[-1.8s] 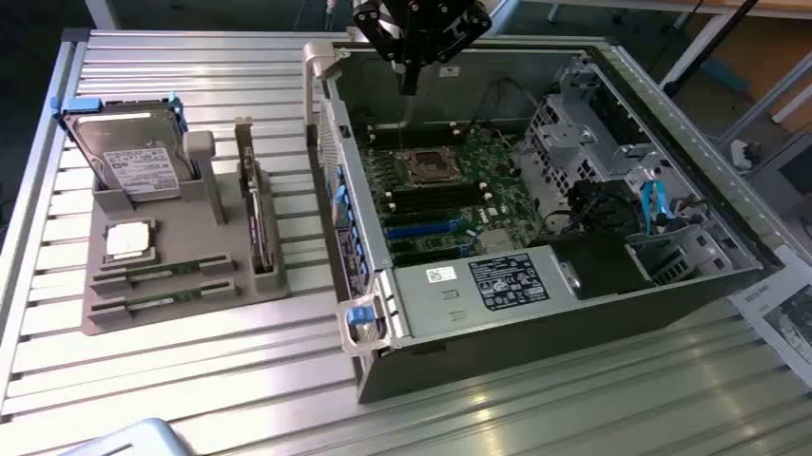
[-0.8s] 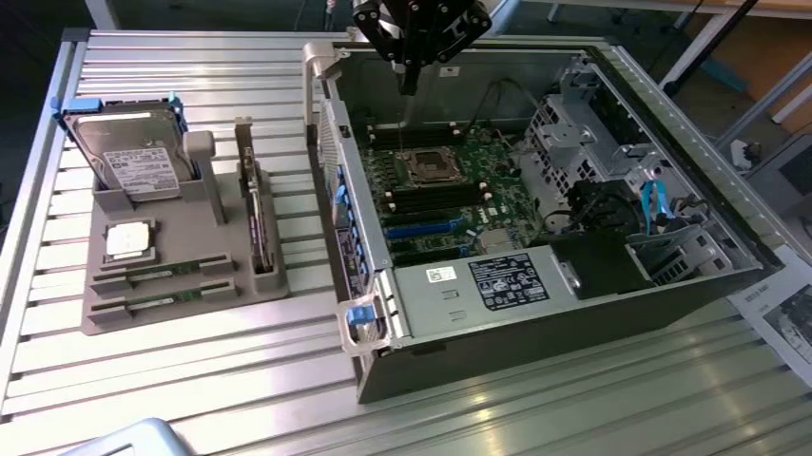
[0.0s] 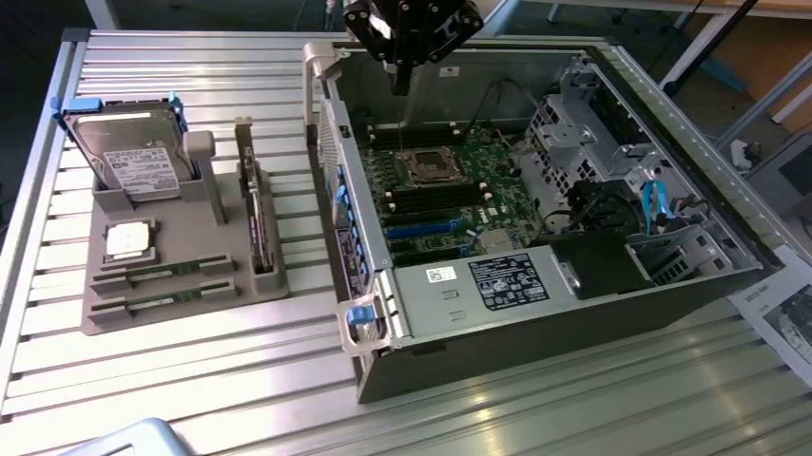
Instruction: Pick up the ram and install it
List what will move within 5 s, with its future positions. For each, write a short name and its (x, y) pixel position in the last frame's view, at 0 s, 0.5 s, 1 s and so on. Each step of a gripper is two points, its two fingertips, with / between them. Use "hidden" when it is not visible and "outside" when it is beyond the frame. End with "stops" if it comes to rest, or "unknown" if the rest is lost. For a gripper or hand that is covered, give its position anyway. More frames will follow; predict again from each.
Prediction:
black robot gripper: (396, 94)/(403, 94) (380, 94)/(388, 94) (367, 94)/(375, 94) (357, 95)/(364, 95) (344, 95)/(351, 95) (326, 96)/(334, 96) (310, 96)/(318, 96) (295, 97)/(303, 97) (280, 98)/(288, 98) (261, 98)/(269, 98) (242, 99)/(251, 99)

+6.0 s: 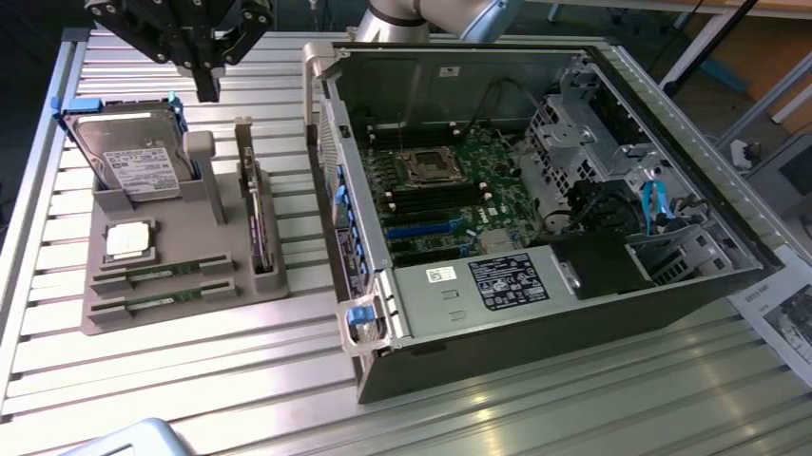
black robot gripper: (204, 100)/(213, 100) (198, 100)/(206, 100) (191, 101)/(200, 101) (184, 101)/(193, 101) (178, 101)/(187, 101) (175, 102)/(184, 102) stops

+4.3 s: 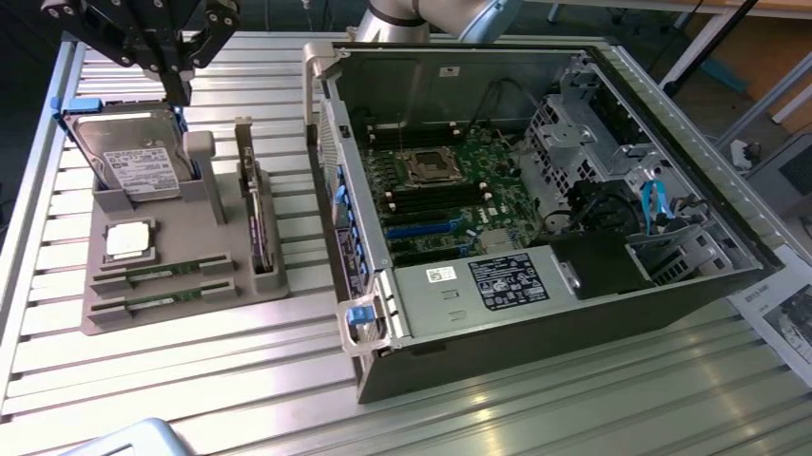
black robot gripper: (175, 105)/(184, 105) (175, 108)/(184, 108) (175, 111)/(184, 111) (174, 117)/(184, 117) (174, 127)/(184, 127) (174, 134)/(184, 134) (174, 139)/(184, 139) (173, 143)/(183, 143) (166, 144)/(176, 144) (153, 145)/(163, 145) (145, 146)/(155, 146)

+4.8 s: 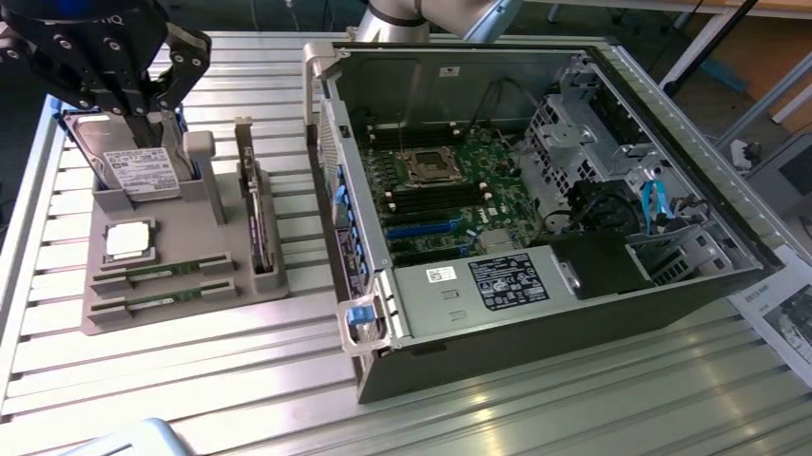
black robot gripper: (145, 146)/(155, 146) (145, 146)/(155, 146) (144, 146)/(155, 146) (144, 149)/(155, 149) (142, 161)/(154, 161) (142, 165)/(154, 164) stops

